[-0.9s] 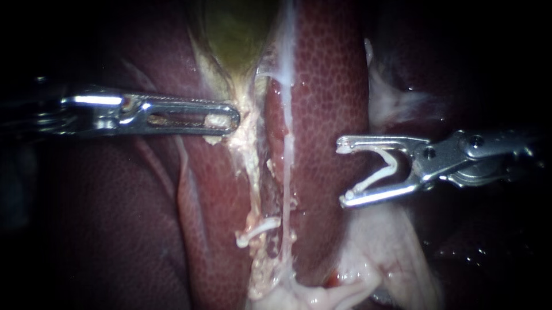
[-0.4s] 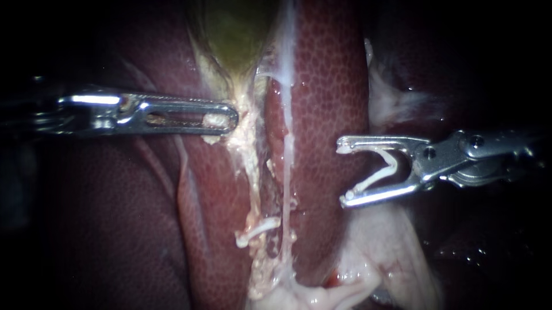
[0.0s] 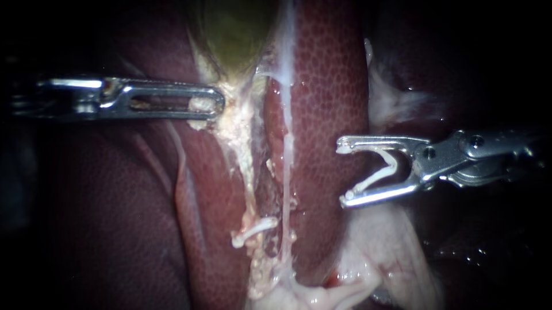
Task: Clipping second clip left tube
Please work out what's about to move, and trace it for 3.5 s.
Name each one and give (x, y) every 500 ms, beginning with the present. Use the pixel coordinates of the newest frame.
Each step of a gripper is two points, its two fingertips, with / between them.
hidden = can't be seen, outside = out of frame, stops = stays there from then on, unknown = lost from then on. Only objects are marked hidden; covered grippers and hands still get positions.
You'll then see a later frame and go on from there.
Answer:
white surgical clip: (369, 170) (367, 170) (354, 176) (308, 191) (276, 202) (254, 210) (236, 218) (225, 224)
white surgical clip: (254, 231) (236, 229) (235, 229) (235, 229) (233, 230) (230, 230) (227, 230) (224, 229)
pale cystic duct: (246, 177) (226, 172) (225, 172) (225, 172) (223, 172) (221, 172) stops
left gripper: (223, 97)/(222, 106) (198, 86)/(196, 96) stops
right gripper: (338, 144)/(342, 203) (336, 143)/(340, 202) (323, 149)/(327, 208) (280, 166)/(283, 221) (250, 178)/(252, 231) (231, 186)/(230, 238) (214, 194)/(213, 245) (200, 204)/(204, 251)

